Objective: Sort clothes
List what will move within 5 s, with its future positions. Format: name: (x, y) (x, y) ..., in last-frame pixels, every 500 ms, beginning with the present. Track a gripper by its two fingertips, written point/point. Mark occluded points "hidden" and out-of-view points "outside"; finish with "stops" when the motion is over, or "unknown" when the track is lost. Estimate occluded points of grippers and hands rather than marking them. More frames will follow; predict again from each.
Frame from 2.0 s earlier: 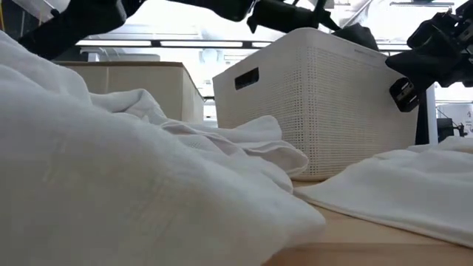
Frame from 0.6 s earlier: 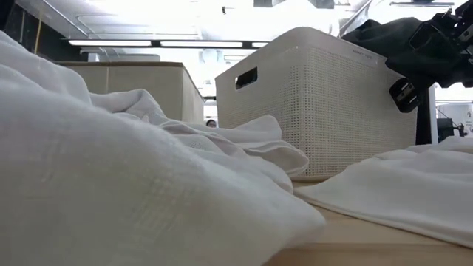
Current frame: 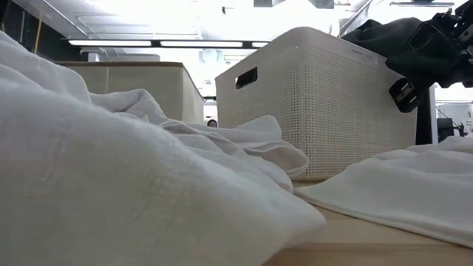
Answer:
small white cloth: (406, 194) (406, 195) (406, 198) hidden (158, 1) (150, 31) (150, 63) hidden hidden hidden hidden
left gripper: outside (436, 100)/(427, 94) (418, 179)/(440, 171) outside outside outside (146, 61)/(153, 59) (140, 74)/(151, 72) outside outside outside

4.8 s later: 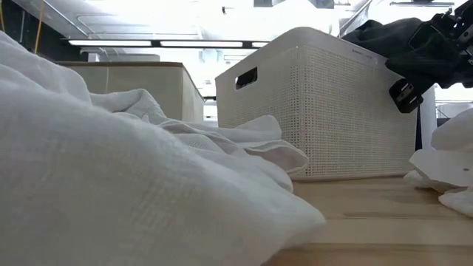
white garment: (455, 164) (455, 164) (455, 164) (455, 164) (428, 127) (358, 92) (236, 77) (215, 57) (194, 37) (148, 58) hidden
large white gauze cloth: (126, 174) (126, 174) (126, 174) (126, 174) (126, 174) (123, 160) (119, 129) (122, 148) (126, 166) stops
left gripper: outside outside (472, 157)/(472, 137) (472, 208)/(472, 180) outside outside outside outside outside (160, 7)/(165, 7) (153, 43)/(159, 40)

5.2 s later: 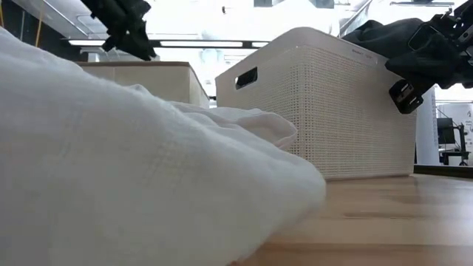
large white gauze cloth: (126, 166) (126, 166) (126, 166) (128, 166) (139, 152) (153, 98) (151, 48) (118, 24) (180, 38) (132, 48) hidden
left gripper: (149, 61)/(157, 57) (98, 30)/(129, 18) outside (67, 93)/(92, 86) (96, 155)/(118, 151) outside outside outside outside outside (114, 80)/(126, 77)

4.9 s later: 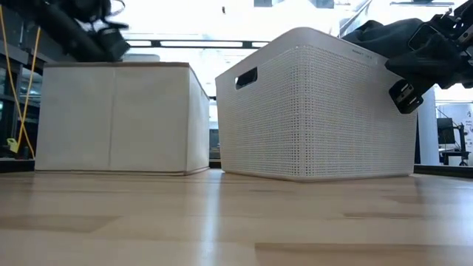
left gripper: (115, 78)/(126, 74) (109, 87)/(126, 87) (123, 38)/(130, 24) outside (109, 0)/(92, 0) (116, 15)/(96, 6) (129, 56)/(113, 36) (130, 76)/(117, 59) (130, 77)/(117, 61) stops
right gripper: (385, 65)/(388, 61) (385, 65)/(388, 61) (385, 65)/(388, 61) (385, 65)/(388, 61) (385, 65)/(388, 61) (385, 65)/(388, 61) (385, 65)/(388, 61) (384, 66)/(387, 62) (382, 69)/(384, 65) (379, 73)/(381, 69) (378, 74)/(380, 70)

